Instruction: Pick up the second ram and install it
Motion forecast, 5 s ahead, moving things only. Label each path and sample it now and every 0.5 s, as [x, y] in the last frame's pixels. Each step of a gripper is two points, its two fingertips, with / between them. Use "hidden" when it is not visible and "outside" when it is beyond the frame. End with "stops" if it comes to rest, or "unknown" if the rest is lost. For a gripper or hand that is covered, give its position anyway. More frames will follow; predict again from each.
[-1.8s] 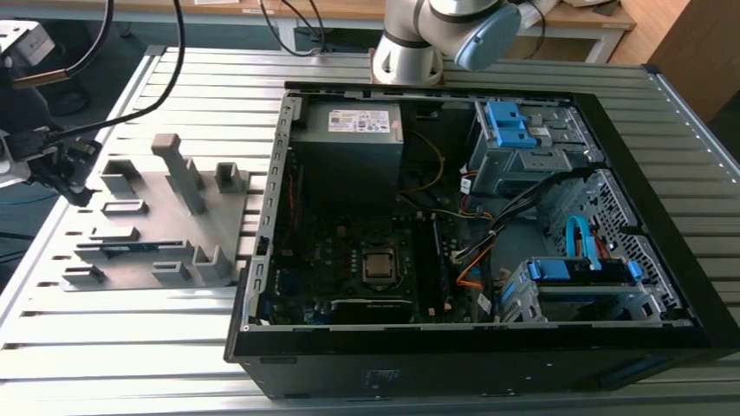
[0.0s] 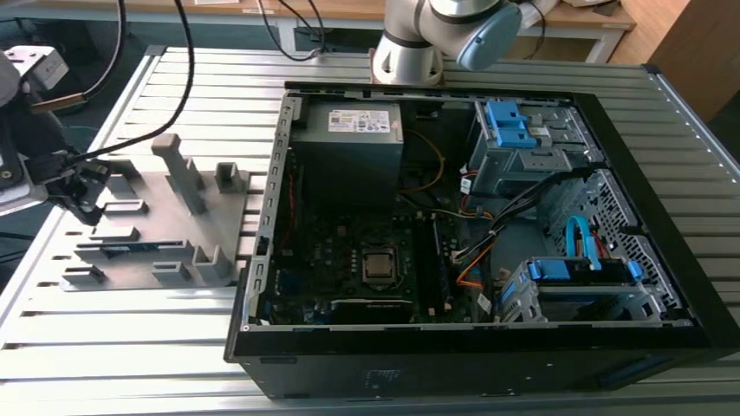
gripper: [93, 218]/[93, 218] [106, 222]/[105, 222] [115, 226]/[115, 226] [121, 231]/[121, 231] [125, 234]/[125, 234] stops

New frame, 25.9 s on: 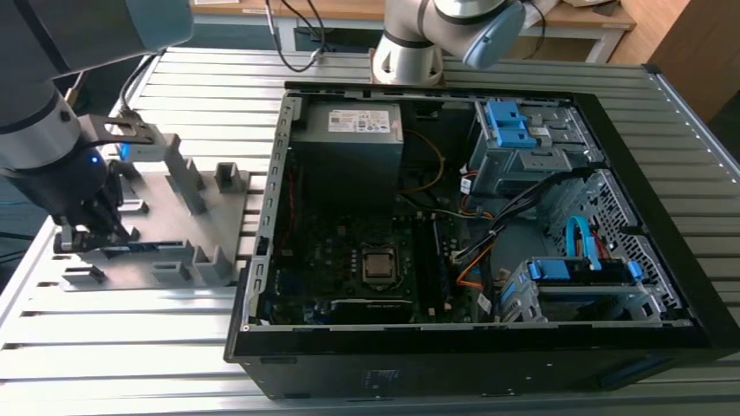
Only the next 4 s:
gripper: [119, 240]/[119, 240] [122, 241]/[122, 241] [122, 241]/[122, 241] [123, 237]/[121, 246] [125, 233]/[119, 250] [125, 233]/[120, 251] [128, 237]/[123, 254] stops

